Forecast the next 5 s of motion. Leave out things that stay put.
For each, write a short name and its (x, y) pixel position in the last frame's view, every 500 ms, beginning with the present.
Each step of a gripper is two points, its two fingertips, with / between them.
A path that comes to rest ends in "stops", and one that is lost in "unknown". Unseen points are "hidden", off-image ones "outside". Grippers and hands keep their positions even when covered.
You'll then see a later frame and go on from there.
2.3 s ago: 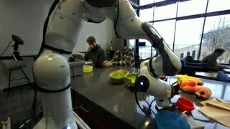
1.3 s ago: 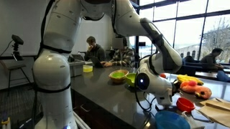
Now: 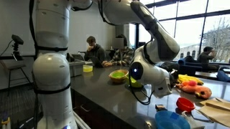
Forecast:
robot gripper: (167, 81)/(170, 82) (166, 78)/(168, 79) (164, 75)/(166, 76) (161, 73)/(163, 74) (158, 71)/(160, 71) (154, 68)/(156, 69) (150, 65)/(153, 66) (148, 64)/(150, 65) (146, 66)/(149, 67) (145, 67)/(147, 68) (144, 69)/(146, 70)

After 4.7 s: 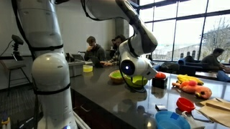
robot gripper: (144, 68)/(147, 69) (144, 70)/(146, 71) (144, 72)/(146, 72) (144, 73)/(146, 74) (144, 74)/(146, 75) (144, 75)/(146, 76) (144, 75)/(146, 75) (143, 73)/(145, 74) (143, 70)/(145, 71) (146, 70)/(148, 70) (147, 70)/(149, 70)

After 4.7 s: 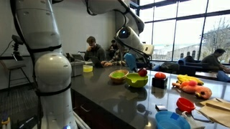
small red measuring cup: (142, 72) (142, 72) (142, 71) (143, 70) (144, 71) (145, 72) (146, 73) (147, 72) (147, 73) (148, 74) (155, 85)
robot gripper: (147, 70)/(149, 70) (147, 70)/(149, 70) (147, 69)/(149, 69) (147, 67)/(149, 68) (148, 67)/(150, 68) (149, 68)/(151, 68) (150, 68)/(152, 69) (151, 68)/(153, 68) (151, 68)/(153, 68) (153, 69)/(154, 70) (151, 71)/(153, 71)

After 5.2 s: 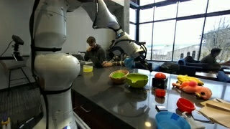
robot gripper: (150, 71)/(152, 71) (154, 74)/(155, 73) stops

